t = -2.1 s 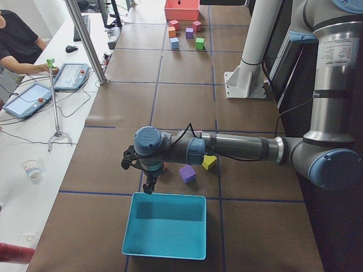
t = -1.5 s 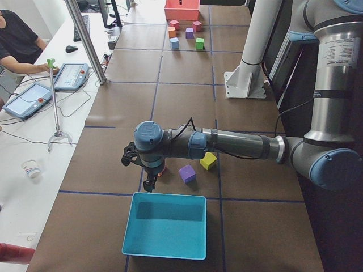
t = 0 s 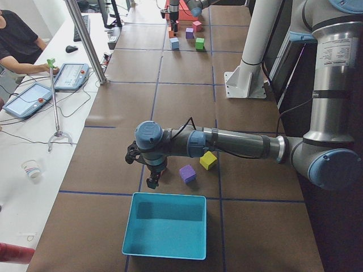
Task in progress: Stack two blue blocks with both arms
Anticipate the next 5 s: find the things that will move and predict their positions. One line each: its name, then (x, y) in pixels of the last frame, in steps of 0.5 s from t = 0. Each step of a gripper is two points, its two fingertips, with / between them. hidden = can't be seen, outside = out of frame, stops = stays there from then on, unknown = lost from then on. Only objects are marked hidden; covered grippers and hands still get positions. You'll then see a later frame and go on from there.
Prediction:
light blue block: (174, 43) (174, 43) (174, 43) (173, 44) (171, 53) (172, 72) (176, 78) (177, 79) stops
robot's left gripper: (157, 185)/(165, 166) (157, 184)/(165, 165) (160, 185)/(168, 165) (160, 184)/(168, 165) (160, 182)/(168, 163) (161, 180)/(168, 160) (162, 181)/(170, 161) (163, 181)/(170, 162) (163, 181)/(170, 161) (163, 180)/(170, 161) (160, 168)/(169, 152)
robot's right gripper: (174, 37)/(172, 32) (175, 42)/(173, 37) (176, 46)/(174, 40) (175, 47)/(174, 43) (173, 59)/(172, 55) (173, 76)/(175, 72) (177, 81)/(179, 77) (178, 83)/(180, 78) (179, 84)/(180, 79) (180, 85)/(181, 79) (177, 66)/(178, 60)

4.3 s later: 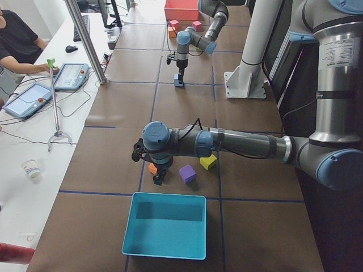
light blue block: hidden hidden hidden (166, 140) (166, 140) (166, 140) (166, 140) (168, 128) (176, 98) (182, 72) (181, 74)
robot's left gripper: (163, 181)/(170, 161) (162, 176)/(170, 158) (158, 154)/(167, 140) (158, 143)/(167, 132) (159, 144)/(167, 133) (162, 145)/(168, 133) (163, 145)/(168, 134) (160, 121)/(163, 115) (175, 84)/(177, 78) (181, 74)/(182, 70) (180, 76)/(181, 71)
robot's right gripper: (180, 84)/(181, 80) (178, 79)/(180, 72) (174, 51)/(176, 46) (172, 42)/(174, 37) (173, 42)/(174, 37) (174, 44)/(175, 38) (175, 45)/(176, 39) (176, 42)/(177, 36) (176, 32)/(176, 25) stops

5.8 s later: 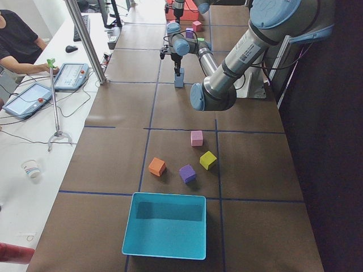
robot's left gripper: (178, 76)/(179, 71) (178, 76)/(179, 72) (177, 77)/(179, 70) (174, 73)/(175, 64) (165, 86)/(169, 75) (154, 123)/(162, 111) (142, 170)/(152, 153) (139, 189)/(148, 170) (137, 185)/(145, 165) (142, 188)/(149, 168) (145, 189)/(152, 169)
robot's right gripper: (176, 33)/(176, 27) (176, 34)/(176, 27) (175, 35)/(175, 28) (175, 34)/(175, 28) (173, 24)/(172, 18) (170, 5)/(169, 1) outside outside (176, 1)/outside stops

